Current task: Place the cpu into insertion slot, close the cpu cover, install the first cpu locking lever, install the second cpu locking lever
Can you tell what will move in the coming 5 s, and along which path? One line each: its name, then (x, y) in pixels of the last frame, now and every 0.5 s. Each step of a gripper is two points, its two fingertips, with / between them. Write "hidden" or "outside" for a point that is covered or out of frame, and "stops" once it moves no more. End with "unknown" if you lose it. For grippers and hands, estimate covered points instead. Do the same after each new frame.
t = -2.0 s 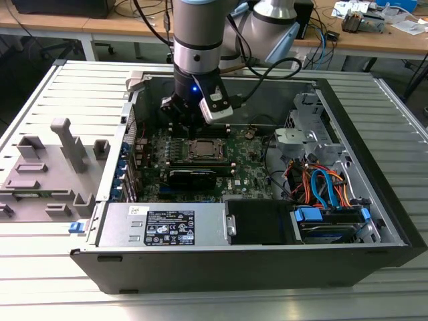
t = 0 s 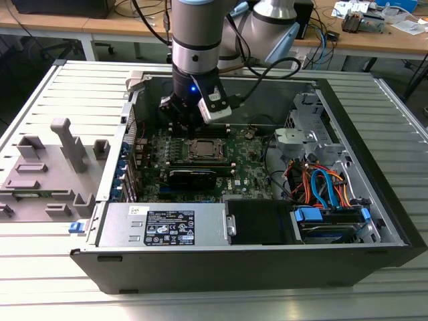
gripper: (191, 137)/(191, 137) (190, 137)/(190, 137) (190, 137)/(189, 137) (189, 137)/(189, 137) (188, 137)/(188, 137) (187, 137)/(186, 137) (186, 137)/(185, 137) (185, 137)/(185, 137) (184, 137)/(184, 137) stops

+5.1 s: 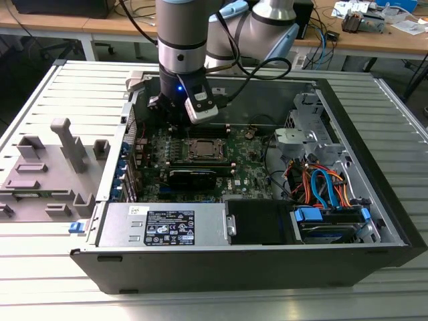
gripper: (181, 137)/(181, 137) (180, 137)/(179, 137) (178, 137)/(178, 137) (178, 134)/(178, 134) (178, 133)/(178, 133) (178, 131)/(178, 131) (178, 129)/(178, 129) (178, 127)/(177, 127) (178, 125)/(177, 125) stops

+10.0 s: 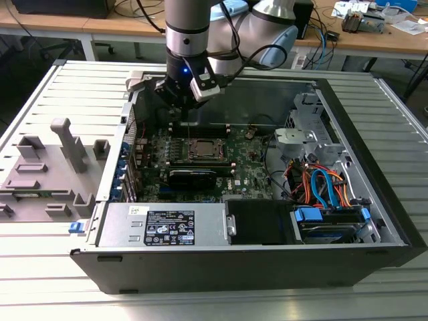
metal CPU locking lever: (189, 131) (189, 131) (191, 130) (193, 131) (195, 131) (196, 131) stops
gripper: (185, 120)/(184, 120) (186, 120)/(185, 120) (187, 120)/(187, 120) (189, 120)/(189, 120) (189, 120)/(189, 120) (189, 120)/(189, 120) (189, 123)/(189, 123) (192, 128)/(191, 128) (193, 129)/(192, 129) stops

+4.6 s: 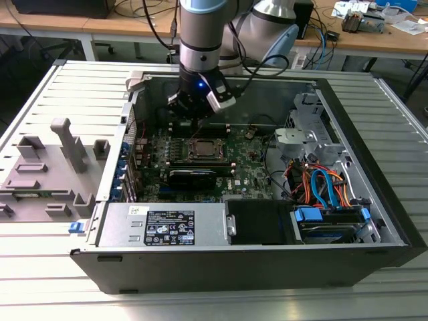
gripper: (194, 130)/(194, 130) (196, 130)/(196, 130) (199, 131)/(199, 131) (203, 132)/(203, 132) (204, 132)/(204, 132) (204, 132)/(204, 132) (205, 132)/(204, 132) (206, 133)/(206, 133) (208, 134)/(208, 134) stops

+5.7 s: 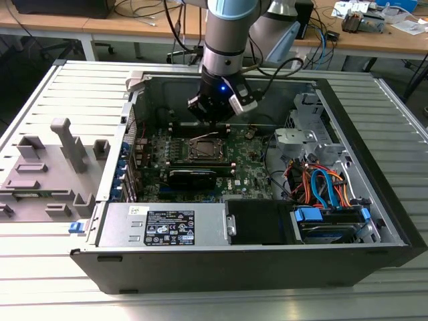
gripper: (211, 132)/(210, 132) (207, 131)/(207, 131) (202, 131)/(201, 131) (197, 131)/(197, 131) (197, 131)/(196, 131) (196, 132)/(196, 132) (196, 133)/(196, 133) (197, 134)/(197, 134) (199, 135)/(198, 135) (200, 136)/(200, 136) (202, 137)/(202, 137)

